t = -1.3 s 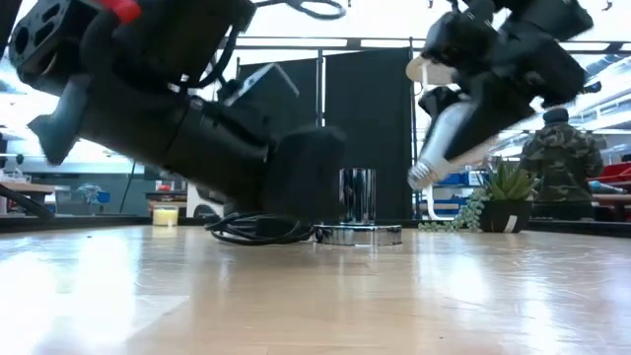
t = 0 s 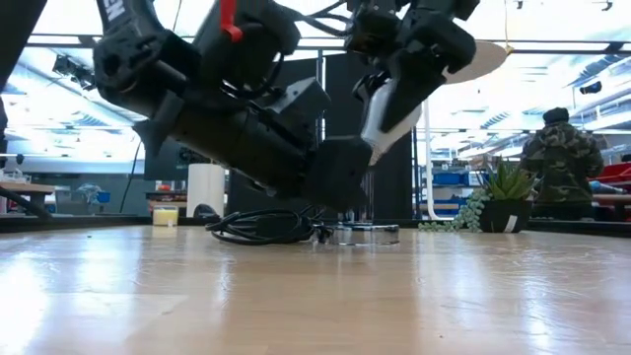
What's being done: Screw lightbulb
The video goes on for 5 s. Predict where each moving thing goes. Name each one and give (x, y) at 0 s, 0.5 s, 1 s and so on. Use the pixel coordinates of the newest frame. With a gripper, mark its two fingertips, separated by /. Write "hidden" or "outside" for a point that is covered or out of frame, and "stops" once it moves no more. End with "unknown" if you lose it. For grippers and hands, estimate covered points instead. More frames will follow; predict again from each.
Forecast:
white light bulb: (388, 121) (394, 117) (400, 113) (406, 108) (402, 109) (399, 110) (391, 112) (389, 121) (387, 127) stops
chrome lamp base with socket: (356, 211) (369, 203) (383, 195) (396, 187) (397, 188) (398, 188) (400, 190) (397, 200) (396, 204) stops
coiled black power cord: (263, 227) (279, 226) (295, 226) (311, 226) (311, 226) (311, 226) (311, 226) (307, 226) (304, 226) (301, 226) (299, 226)
robot's left gripper: (337, 196)/(369, 201) (355, 190)/(377, 194) (372, 173)/(393, 174) (388, 163)/(408, 165) (388, 164)/(408, 163) (387, 167)/(407, 164) (390, 167)/(411, 164) (387, 177)/(407, 175) (385, 177)/(406, 175) stops
robot's right gripper: (383, 130)/(364, 140) (377, 116)/(358, 127) (393, 117)/(375, 132) (395, 120)/(380, 135) (378, 113)/(364, 127) (385, 126)/(369, 133) (375, 122)/(359, 132) (376, 142)/(358, 149) (369, 144)/(363, 154) (354, 149)/(370, 159) (352, 149)/(371, 157)

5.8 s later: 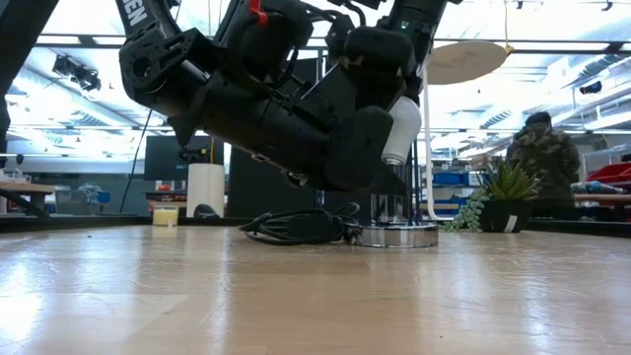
white light bulb: (396, 133) (405, 128) (402, 118) (527, 188) (584, 217) (596, 218) (606, 219) (606, 219) (605, 219) (603, 215) (599, 198)
chrome lamp base with socket: (393, 211) (390, 210) (386, 195) (384, 207) stops
robot's left gripper: (382, 185)/(403, 185) (379, 187)/(400, 187) (378, 184)/(398, 183) (373, 197)/(393, 198) (372, 200)/(393, 202) (372, 196)/(403, 200) (349, 172)/(383, 177) (348, 126)/(387, 127) (351, 120)/(395, 112) (355, 118)/(399, 109) (350, 130)/(394, 122)
robot's right gripper: (355, 143)/(368, 155) (349, 131)/(361, 143) (341, 97)/(353, 111) (377, 76)/(385, 93) (488, 121)/(483, 136) (575, 120)/(544, 138) (587, 160)/(556, 166) (601, 188)/(569, 187) (599, 241)/(577, 224) (599, 249)/(580, 234) (594, 228)/(571, 219)

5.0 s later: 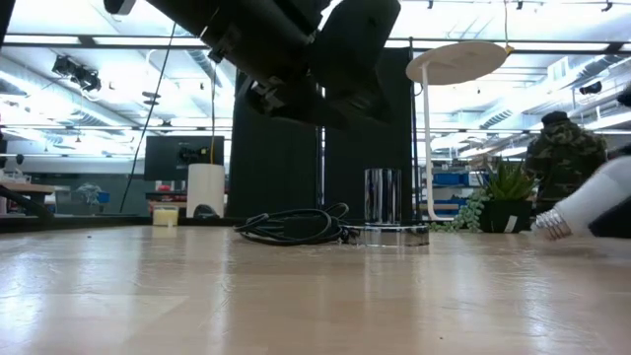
white light bulb: (599, 198) (534, 158) (447, 105) (400, 101) (390, 115) (393, 120) (391, 119) (405, 119) (413, 105) (418, 95) (417, 112)
chrome lamp base with socket: (385, 211) (385, 211) (385, 211) (385, 211) (385, 211) (383, 211) (382, 211) (397, 210) (415, 207) (426, 193) (426, 202)
coiled black power cord: (291, 226) (291, 226) (291, 226) (291, 226) (291, 226) (291, 227) (292, 227) (302, 227) (313, 228) (320, 228) (321, 229)
robot's left gripper: (350, 130)/(394, 122) (351, 188)/(392, 190) (347, 205)/(380, 205) (349, 194)/(382, 194) (354, 200)/(390, 202) (365, 196)/(395, 197) (373, 197)/(393, 198) (386, 197)/(403, 197) (412, 194)/(423, 192) (420, 183)/(429, 179) (421, 185)/(429, 179)
robot's right gripper: (594, 228)/(571, 219) (535, 179)/(507, 183) (433, 110)/(414, 121) (395, 118)/(377, 130) (388, 128)/(369, 141) (396, 131)/(376, 144) (392, 130)/(372, 142) (406, 134)/(382, 146) (435, 118)/(395, 134) (439, 107)/(396, 127) (440, 143)/(397, 158)

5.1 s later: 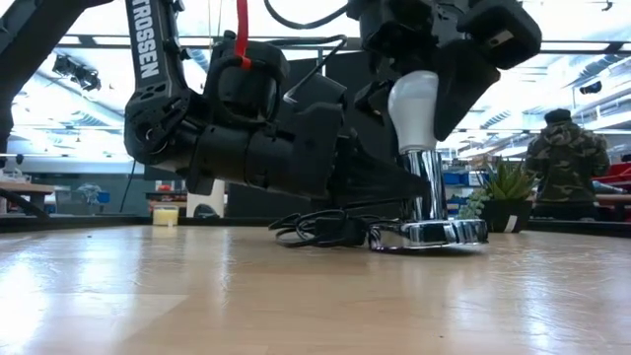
white light bulb: (416, 116) (402, 123) (403, 128) (397, 145) (370, 201) (362, 204) stops
chrome lamp base with socket: (425, 205) (418, 206) (411, 209) (407, 207) (404, 200) (404, 206) (404, 208) stops
coiled black power cord: (320, 229) (314, 229) (307, 229) (305, 228) (308, 226) (306, 229) (301, 229) (297, 230) (291, 229) stops
robot's left gripper: (421, 185)/(429, 179) (412, 187)/(424, 181) (403, 190)/(418, 184) (399, 191)/(414, 185) (399, 189)/(415, 182) (396, 195)/(413, 189) (396, 215)/(413, 212) (397, 221)/(415, 218) (399, 206)/(413, 195) (389, 188)/(400, 180) (366, 164)/(375, 155)
robot's right gripper: (433, 142)/(393, 158) (402, 150)/(383, 162) (397, 156)/(397, 166) (388, 158)/(400, 165) (376, 153)/(392, 165) (379, 117)/(391, 132) (373, 126)/(386, 132) (380, 153)/(392, 156) (372, 136)/(373, 144) (377, 156)/(368, 163) (379, 150)/(364, 161)

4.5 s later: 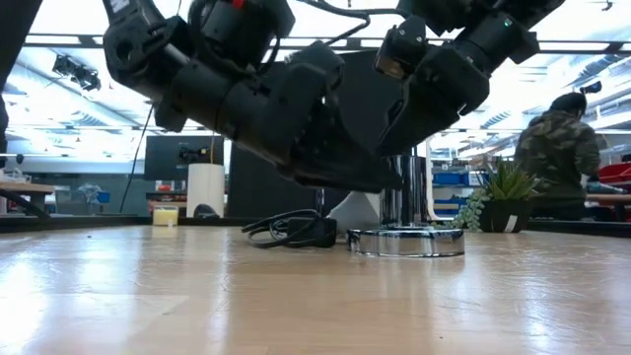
white light bulb: (360, 205) (360, 205) (360, 205) (360, 205) (360, 205) (362, 205) (366, 191) (396, 155) (419, 122) (434, 90) (446, 67)
robot's left gripper: (389, 188)/(400, 180) (366, 164)/(375, 155) (339, 171)/(355, 177) (347, 204)/(359, 213) (351, 212)/(357, 218) (353, 217)/(357, 222) (355, 197)/(361, 202) (376, 163)/(383, 166) (400, 132)/(409, 131) (413, 106)/(420, 99) (422, 78)/(430, 66)
robot's right gripper: (377, 156)/(368, 163) (379, 150)/(364, 161) (389, 159)/(374, 170) (391, 141)/(374, 154) (386, 136)/(370, 150) (384, 130)/(370, 146) (395, 106)/(383, 122) (429, 112)/(404, 120) (456, 103)/(415, 91) (465, 87)/(419, 68) (462, 94)/(414, 72)

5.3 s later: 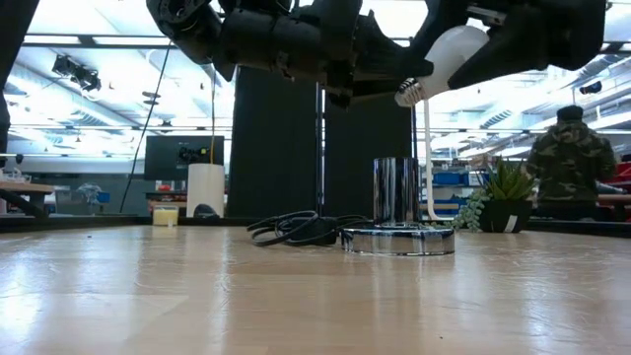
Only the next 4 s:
white light bulb: (447, 63) (452, 56) (454, 60) (459, 45) (431, 43) (412, 58) (400, 63) (392, 85) (398, 103)
robot's left gripper: (422, 81)/(429, 69) (424, 76)/(431, 63) (417, 82)/(425, 73) (378, 99)/(384, 94) (328, 151)/(337, 147) (351, 179)/(364, 178) (362, 196)/(392, 197) (381, 204)/(411, 204) (390, 199)/(413, 198)
robot's right gripper: (448, 86)/(405, 64) (443, 80)/(411, 65) (444, 83)/(414, 70) (453, 76)/(424, 71) (438, 63)/(405, 70) (413, 76)/(378, 88) (402, 72)/(369, 88) (391, 104)/(361, 117) (400, 119)/(369, 129)

